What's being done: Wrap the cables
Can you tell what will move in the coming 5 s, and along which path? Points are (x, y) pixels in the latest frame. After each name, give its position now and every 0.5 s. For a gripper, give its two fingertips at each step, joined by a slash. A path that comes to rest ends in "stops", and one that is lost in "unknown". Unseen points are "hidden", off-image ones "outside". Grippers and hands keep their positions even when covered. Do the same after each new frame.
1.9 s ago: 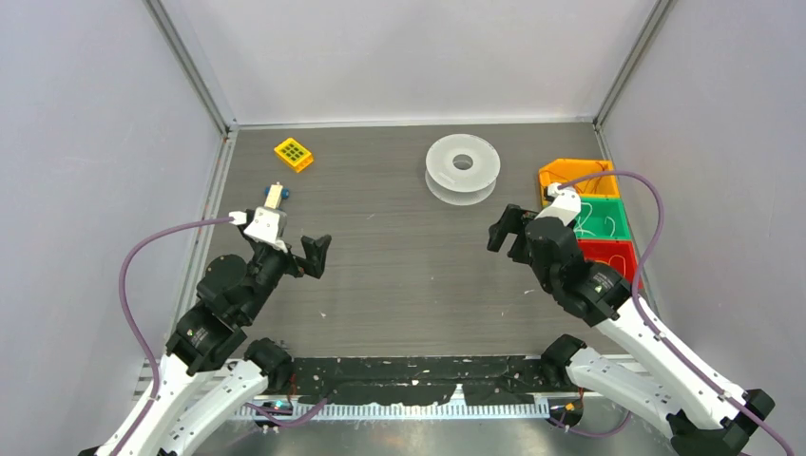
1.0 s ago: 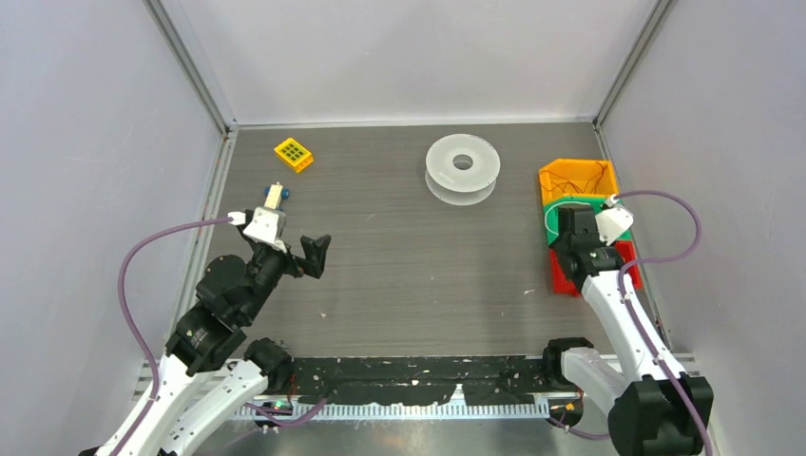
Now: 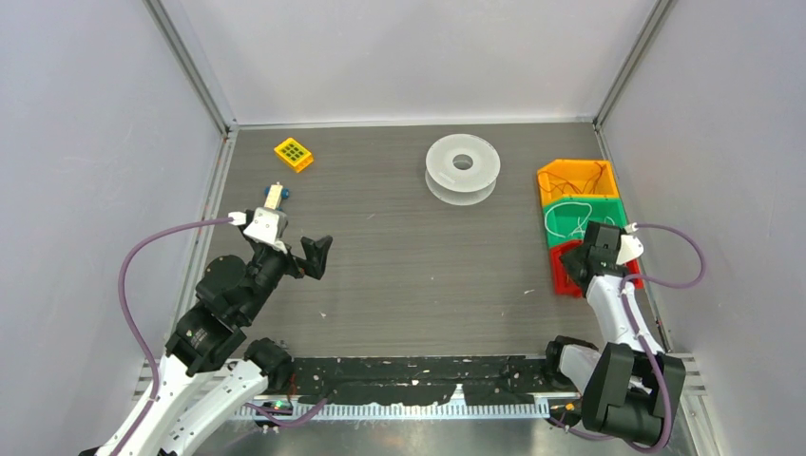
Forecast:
robot's left gripper: (291, 220)/(332, 235) (291, 220)/(332, 235) (292, 221)/(332, 235) (297, 222)/(337, 236) (302, 223)/(341, 237) stops
robot's right gripper: (566, 262)/(573, 271) (566, 263)/(569, 269) (575, 262)/(575, 263) (623, 255)/(630, 270) (617, 238)/(634, 252) (599, 226)/(622, 230) (608, 248)/(623, 246) (613, 256)/(626, 254) (617, 258)/(629, 256) (619, 261)/(627, 260) (651, 218)/(652, 218)

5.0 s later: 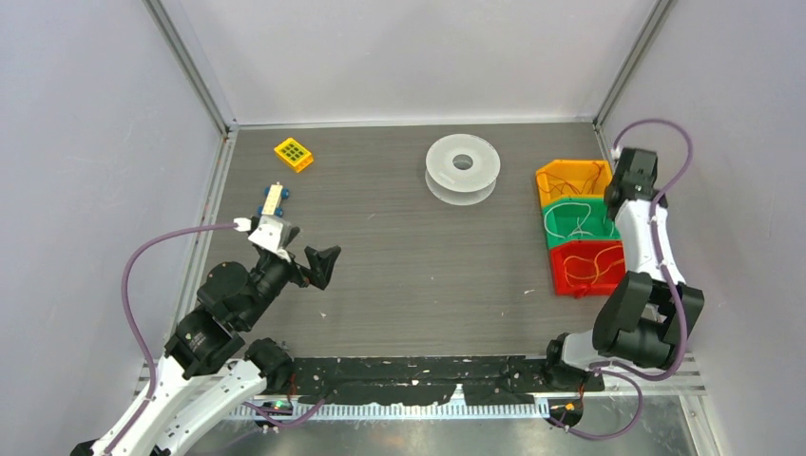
white spool: (462, 169) (462, 169) (462, 169) (462, 169) (462, 169) (462, 169) (453, 170) (437, 171) (405, 185) (374, 217) (371, 238)
yellow cable: (594, 265) hidden (515, 176) (485, 210) (488, 265) (481, 266) (481, 268) (486, 270) (498, 272) (498, 275) (497, 279)
robot's left gripper: (303, 228)/(341, 246) (297, 227)/(336, 242) (310, 225)/(346, 238) (363, 205)/(393, 208) (403, 186)/(420, 178) (424, 172)/(435, 161) (432, 173)/(438, 164) (433, 158)/(434, 157) (399, 164)/(400, 164) (382, 210)/(383, 210) (389, 220)/(390, 221)
robot's right gripper: (647, 225)/(648, 225) (676, 96)/(678, 97) (611, 78)/(612, 78) (509, 198)/(510, 198) (512, 220)/(513, 220) (513, 237)/(514, 237) (516, 235)/(516, 235) (518, 234)/(519, 234) (527, 240)/(528, 240) (527, 246)/(528, 246) (526, 249)/(527, 249)

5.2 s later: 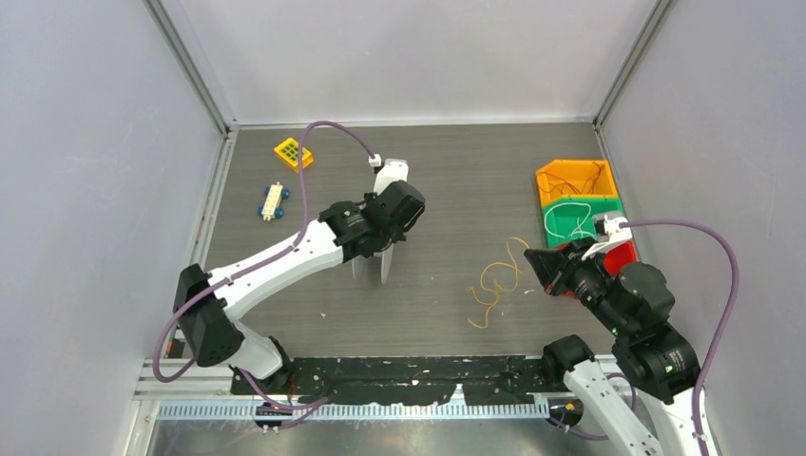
white spool: (373, 243) (378, 247) (379, 251) (379, 253) (378, 257) (377, 263) (374, 270) (372, 278) (373, 279) (382, 273) (384, 272)
yellow cable: (497, 281) (499, 280) (491, 277) (471, 275) (469, 272) (444, 279) (445, 266) stops
robot's left gripper: (390, 223)/(391, 223) (388, 226)/(399, 227) (395, 213)/(415, 218) (347, 220)/(372, 226) (353, 237)/(375, 245) (385, 250)/(399, 270) (373, 252)/(389, 267) (351, 250)/(367, 258) (369, 250)/(370, 251) (383, 238)/(391, 243) (374, 221)/(391, 232)
robot's right gripper: (526, 250)/(527, 250) (529, 250)/(529, 250) (521, 244)/(521, 244) (502, 237)/(503, 237) (489, 236)/(490, 236) (465, 240)/(465, 240) (470, 224)/(470, 223) stops

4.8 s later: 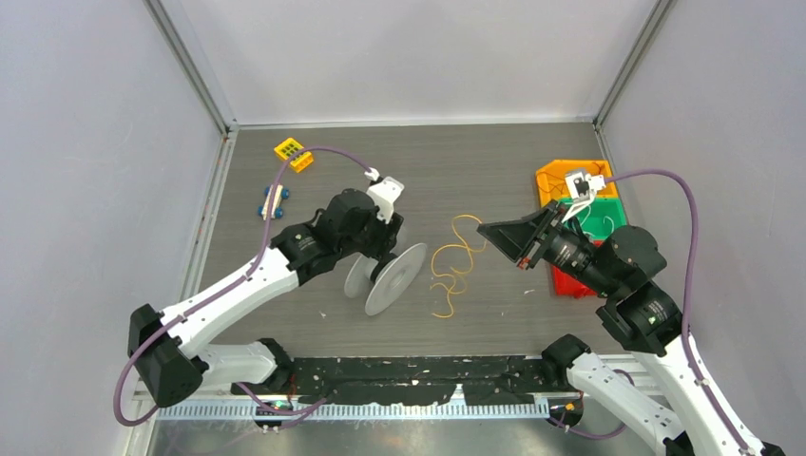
yellow cable: (455, 265) (438, 268) (429, 249) (427, 240) (428, 240) (433, 254) (434, 261) stops
robot's left gripper: (379, 230)/(395, 241) (364, 220)/(383, 235) (393, 250)/(403, 273) (403, 246)/(414, 261) (415, 249)/(417, 251) (420, 241)/(420, 241) (428, 246)/(428, 246) (432, 247)/(432, 247) (432, 250)/(432, 250) stops
robot's right gripper: (478, 225)/(478, 224) (464, 224)/(464, 223) (455, 204)/(455, 204) (450, 200)/(450, 200) (453, 199)/(453, 199) (472, 221)/(489, 207) (461, 272)/(469, 243) (447, 289)/(447, 266) (434, 291)/(431, 272) (442, 296)/(437, 278) (431, 291)/(427, 278)

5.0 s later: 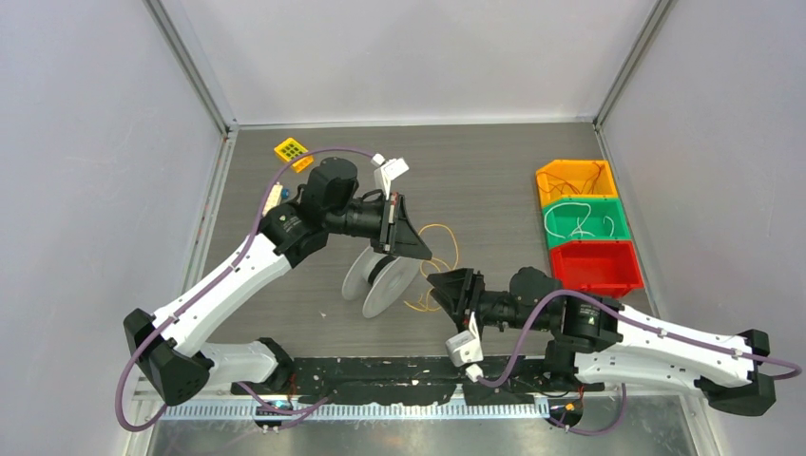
yellow cable: (433, 267) (442, 268) (458, 275) (469, 283) (471, 283) (484, 279) (490, 278) (492, 278) (478, 272) (424, 295) (401, 308)
robot's left gripper: (431, 254)/(431, 255) (416, 240)/(427, 246) (369, 210)/(382, 242) (354, 214)/(371, 239) (341, 221)/(360, 240) (295, 216)/(322, 232) (290, 218)/(318, 233) (286, 217)/(314, 232) (297, 221)/(323, 239) (337, 241)/(353, 265) (345, 253)/(360, 280)
robot's right gripper: (430, 291)/(427, 279) (426, 278)/(426, 277) (420, 246)/(420, 244) (463, 269)/(476, 260) (451, 280)/(466, 272) (429, 275)/(439, 270) (427, 274)/(436, 270) (429, 274)/(436, 271) (437, 255)/(438, 255) (403, 268)/(403, 267) (378, 284)/(378, 284)

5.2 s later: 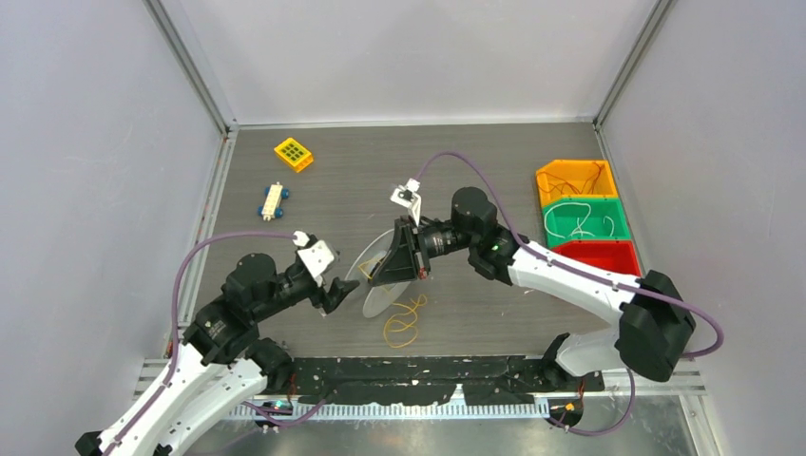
robot's left gripper: (342, 254)/(360, 280) (341, 251)/(364, 269) (347, 242)/(370, 259) (353, 241)/(373, 256) (352, 243)/(372, 257) (352, 245)/(372, 257) (354, 246)/(372, 256) (351, 246)/(371, 258) (352, 246)/(369, 256) (357, 250)/(364, 254) (359, 251)/(361, 252)

